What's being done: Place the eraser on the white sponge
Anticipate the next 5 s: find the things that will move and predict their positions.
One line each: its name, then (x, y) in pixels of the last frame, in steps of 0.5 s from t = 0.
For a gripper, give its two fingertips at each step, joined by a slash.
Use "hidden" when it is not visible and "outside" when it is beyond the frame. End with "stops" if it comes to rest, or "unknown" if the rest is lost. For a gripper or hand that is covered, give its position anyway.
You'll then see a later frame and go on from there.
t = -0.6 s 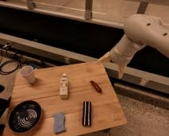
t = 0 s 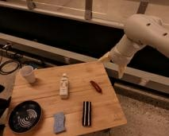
robot's right gripper: (99, 65)/(119, 76) (99, 65)/(119, 76) (99, 65)/(119, 76) (98, 65)/(119, 76) (98, 65)/(119, 76) (97, 65)/(119, 76) (97, 65)/(118, 76) (96, 65)/(118, 76) (96, 66)/(118, 76) (95, 66)/(118, 76) (93, 70)/(116, 77)

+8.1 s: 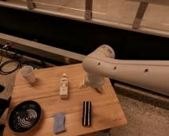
black and white striped eraser: (87, 114) (87, 114) (87, 114) (86, 113) (83, 112) (81, 110) (78, 109) (75, 107) (73, 106) (66, 108) (57, 113)
robot's right gripper: (81, 88)/(103, 91) (81, 95)/(100, 99) (77, 103)/(96, 107) (77, 111)/(95, 113) (78, 111)/(95, 113) (80, 111)/(91, 112) (83, 108)/(86, 108) (77, 104)/(80, 104) (71, 104)/(74, 103) (68, 105)/(71, 104) (57, 110)/(60, 110)

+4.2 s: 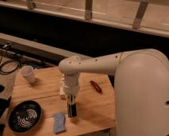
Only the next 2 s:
black and white striped eraser: (72, 105) (62, 110) (55, 115) (55, 118) (57, 119)
robot's right gripper: (71, 104)/(74, 103) (64, 107)/(67, 107) (54, 113)/(57, 112) (53, 117)/(60, 115) (51, 116)/(68, 114)

